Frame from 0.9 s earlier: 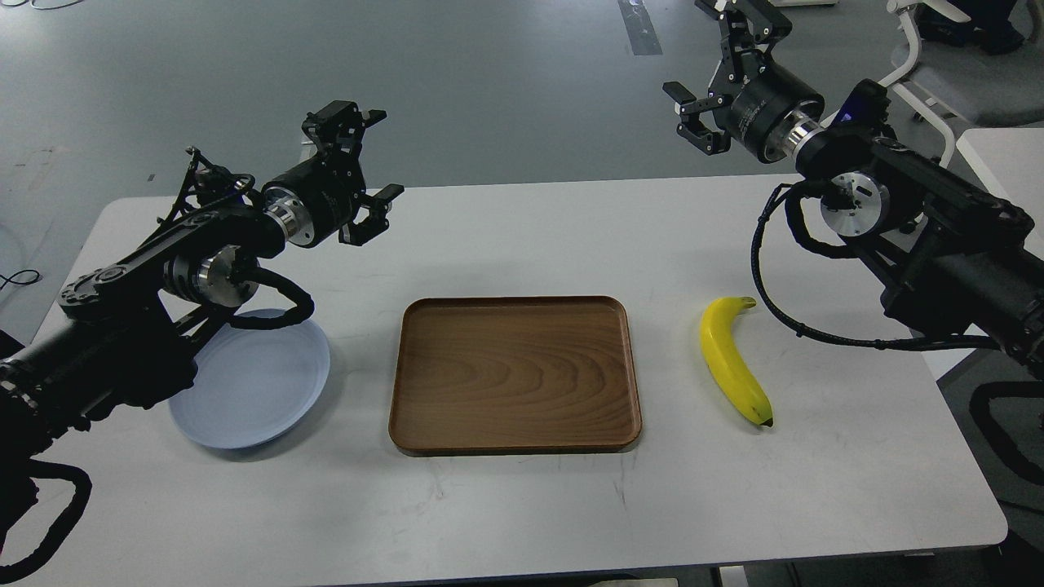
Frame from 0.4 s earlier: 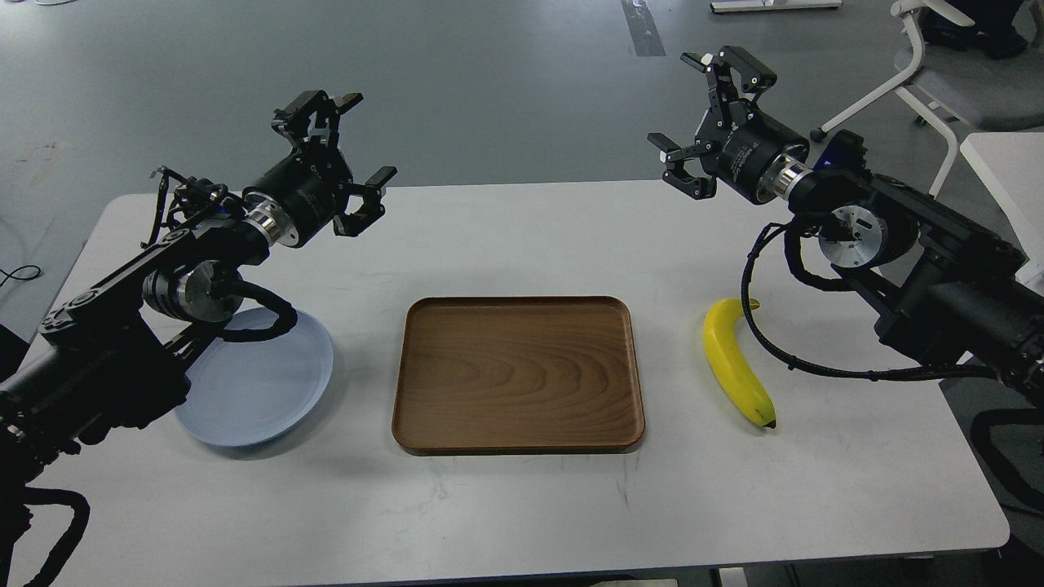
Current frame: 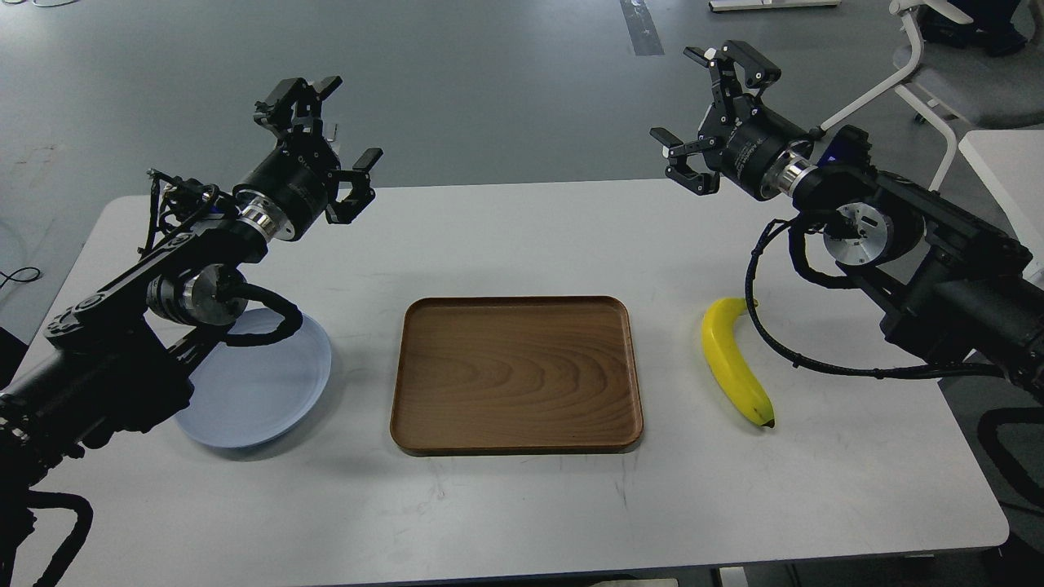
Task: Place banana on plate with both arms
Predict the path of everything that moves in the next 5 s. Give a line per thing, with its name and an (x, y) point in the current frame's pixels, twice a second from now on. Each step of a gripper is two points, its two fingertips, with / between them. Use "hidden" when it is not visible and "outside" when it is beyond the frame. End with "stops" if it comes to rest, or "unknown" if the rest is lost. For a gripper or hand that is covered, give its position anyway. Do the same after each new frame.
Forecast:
light blue plate: (253, 377) (253, 377) (253, 377) (253, 377) (253, 377) (253, 377) (253, 377) (253, 377) (258, 376) (340, 316) (527, 332)
robot's left gripper: (331, 83)/(371, 147) (328, 95)/(367, 158) (324, 94)/(363, 157) (329, 89)/(350, 152) (313, 209)/(263, 204) (229, 329)/(176, 322) (220, 365)/(167, 364) (206, 377)/(178, 377) (193, 376)/(193, 376) (251, 303)/(251, 303) (476, 272)/(476, 272)
robot's right gripper: (693, 55)/(658, 129) (706, 46)/(670, 121) (707, 47)/(671, 122) (707, 46)/(671, 121) (724, 63)/(688, 136) (724, 69)/(689, 141) (728, 70)/(693, 142) (724, 74)/(690, 146) (729, 87)/(695, 157) (758, 72)/(721, 144) (834, 64)/(791, 138)

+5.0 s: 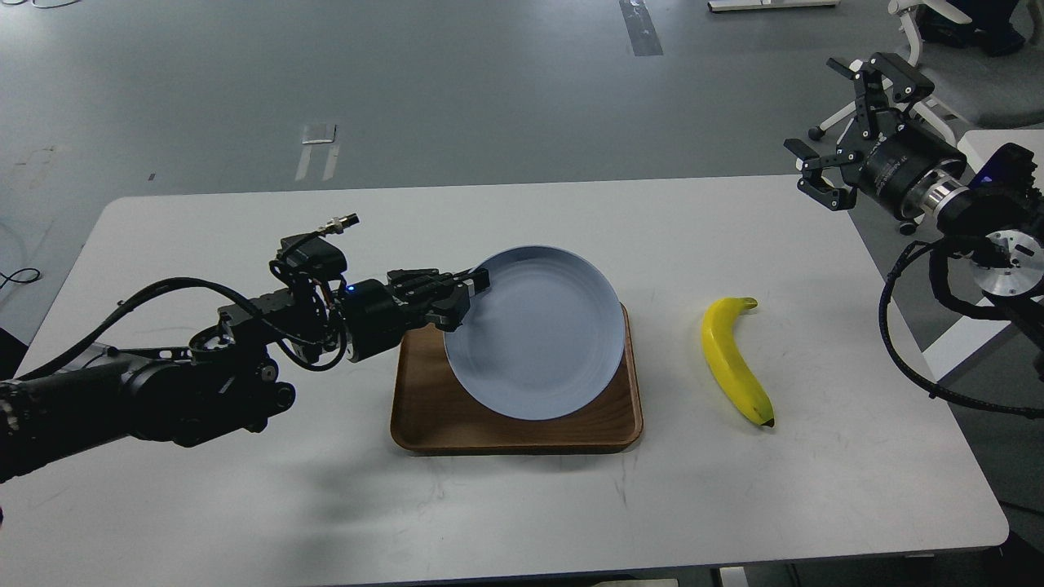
light blue plate: (533, 333) (561, 351) (547, 366) (545, 374) (545, 375) stops
yellow banana: (732, 362) (732, 362) (732, 362) (732, 362) (732, 362) (732, 362) (732, 358) (672, 314) (552, 352) (543, 360) (543, 374)
robot's left gripper: (480, 276)/(480, 276) (521, 300)/(521, 300) (513, 323)/(499, 315) (498, 281)/(453, 266) (350, 72)/(347, 131) (273, 102)/(294, 168) (258, 106)/(279, 173) (272, 114)/(292, 179) (271, 125)/(288, 189) (265, 130)/(282, 194) (276, 134)/(292, 197)
robot's right gripper: (836, 65)/(792, 139) (861, 73)/(813, 146) (855, 75)/(808, 148) (851, 81)/(806, 155) (767, 227)/(795, 263) (725, 339)/(767, 331) (716, 353)/(728, 349) (655, 303)/(657, 302) (513, 353)/(514, 350) (521, 391)/(551, 347) (531, 330)/(566, 291)

